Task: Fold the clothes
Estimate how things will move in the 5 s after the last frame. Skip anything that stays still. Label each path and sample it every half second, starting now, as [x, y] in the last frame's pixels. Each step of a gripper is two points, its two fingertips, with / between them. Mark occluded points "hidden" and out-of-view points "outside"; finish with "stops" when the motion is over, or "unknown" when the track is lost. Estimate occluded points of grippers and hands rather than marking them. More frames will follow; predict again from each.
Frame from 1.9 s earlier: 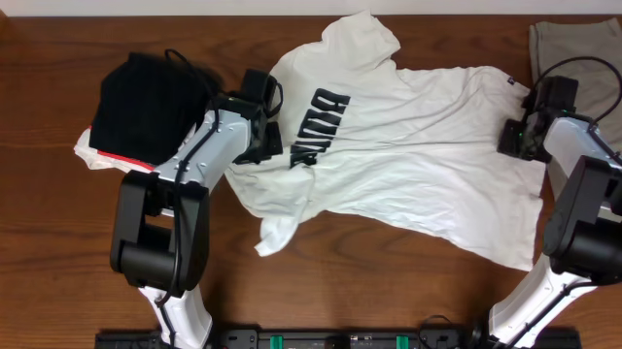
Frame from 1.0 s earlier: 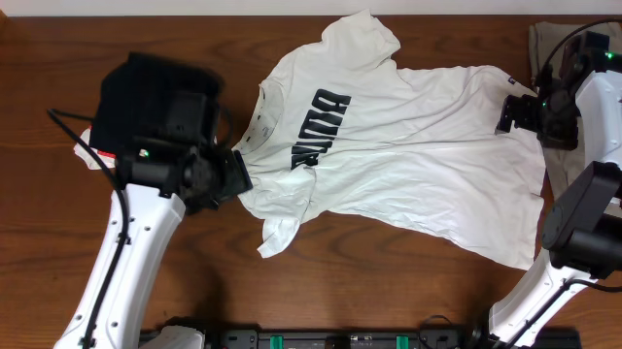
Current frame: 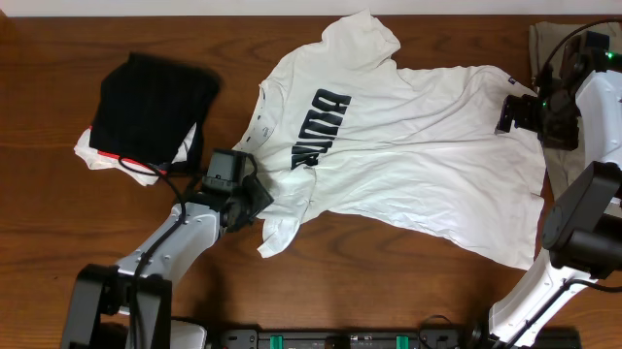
robot's left gripper: [249, 209]/[269, 194] [254, 201]/[256, 199] [223, 201]/[239, 192] [219, 206]/[243, 195] [250, 228]/[277, 226] [259, 238]/[286, 239] [266, 236]/[293, 239] [269, 240]/[272, 240] [232, 226]/[245, 224] [230, 223]/[241, 221] [247, 233]/[248, 233]

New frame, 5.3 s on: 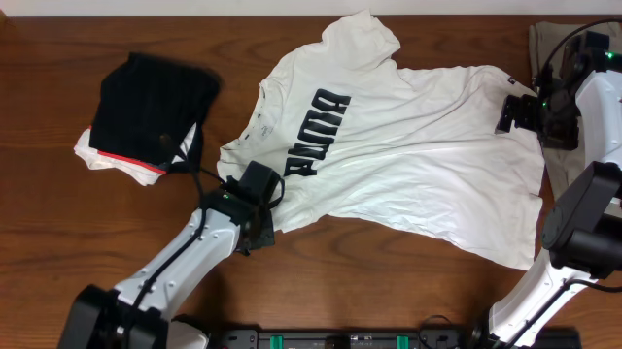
robot's left gripper: [250, 237]/[251, 237] [257, 228]/[258, 228] [249, 208]/[251, 208] [289, 221]/[290, 221] [290, 229]/[301, 232] [290, 225]/[303, 229] [290, 224]/[303, 228] [289, 225]/[303, 230] [294, 228]/[294, 228] [303, 247]/[304, 248] [311, 268]/[317, 270]

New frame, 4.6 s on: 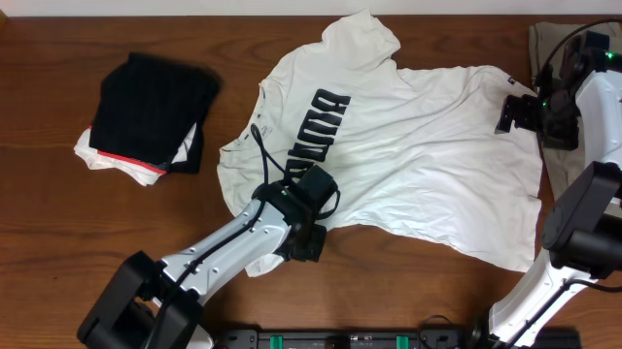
robot's left gripper: [303, 252]/[305, 253] [314, 272]/[320, 274] [301, 265]/[325, 273] [300, 256]/[325, 266] [300, 257]/[319, 264] [306, 260]/[311, 263] [317, 273]/[318, 273] [330, 293]/[333, 294] [309, 284]/[323, 288] [282, 263]/[296, 266] [264, 252]/[278, 253]

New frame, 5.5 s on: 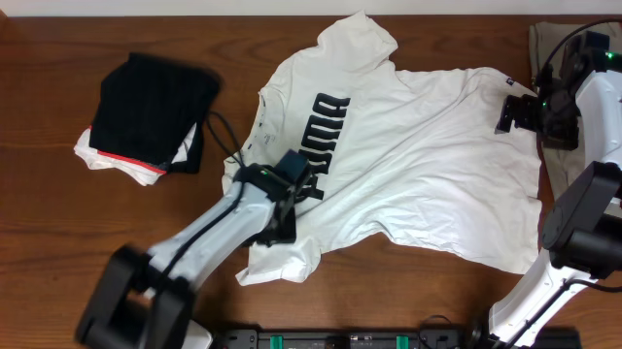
robot's left gripper: [256, 237]/[282, 237] [250, 181]/[263, 179] [249, 180]/[257, 179] [225, 167]/[233, 165] [218, 155]/[240, 149] [191, 179]/[223, 164] [189, 217]/[226, 202] [190, 220]/[231, 204] stops
robot's right gripper: [497, 130]/[542, 144] [497, 130]/[542, 144] [497, 130]/[542, 144] [497, 130]/[542, 144] [497, 130]/[542, 144] [497, 129]/[542, 144] [510, 159]/[529, 168] [551, 230]/[570, 249] [544, 243]/[555, 262] [520, 259]/[532, 279] [525, 262]/[531, 271]

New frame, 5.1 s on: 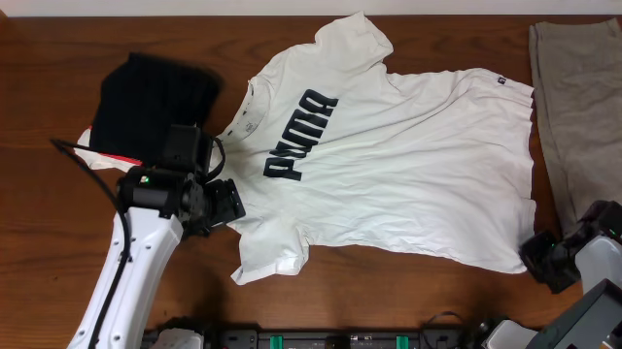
white Puma T-shirt: [371, 160] [371, 160] [371, 160] [371, 160] [371, 160] [370, 162] [370, 163] [369, 160] [370, 148] [372, 135] [373, 125]
robot's left gripper: [194, 224]/[235, 208] [205, 265]/[242, 250] [223, 277]/[255, 265] [226, 273]/[255, 260] [234, 278]/[252, 266] [247, 281]/[248, 281] [244, 279]/[245, 279] [240, 255]/[241, 255] [243, 207]/[244, 207] [261, 135]/[262, 135] [271, 90]/[272, 90]
robot's right gripper: [527, 263]/[529, 266] [526, 261]/[528, 264] [526, 260]/[528, 262] [525, 259]/[527, 262] [526, 260]/[526, 260] [518, 267]/[518, 267] [526, 249]/[526, 249] [538, 237]/[538, 237] [558, 215]/[558, 215] [574, 178]/[574, 178] [557, 148]/[557, 148]

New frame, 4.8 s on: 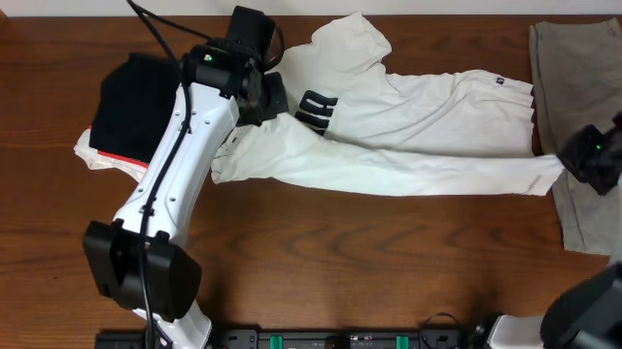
robot's left gripper: [267, 106]/[268, 106] [274, 89]/[275, 89] [266, 102]/[267, 102] [247, 96]/[281, 90] [249, 107]/[253, 106] [259, 150]/[260, 150] [251, 158]/[252, 157] [242, 160]/[243, 160] [243, 167]/[244, 167] [238, 169]/[239, 169] [231, 154]/[232, 153]
robot's right gripper: [567, 158]/[567, 158] [544, 138]/[544, 138] [539, 132]/[539, 132] [525, 113]/[549, 127] [522, 157]/[522, 157] [507, 176]/[507, 176] [517, 186]/[517, 186] [523, 186]/[523, 186] [538, 189]/[538, 189] [555, 188]/[555, 188] [518, 160]/[518, 160]

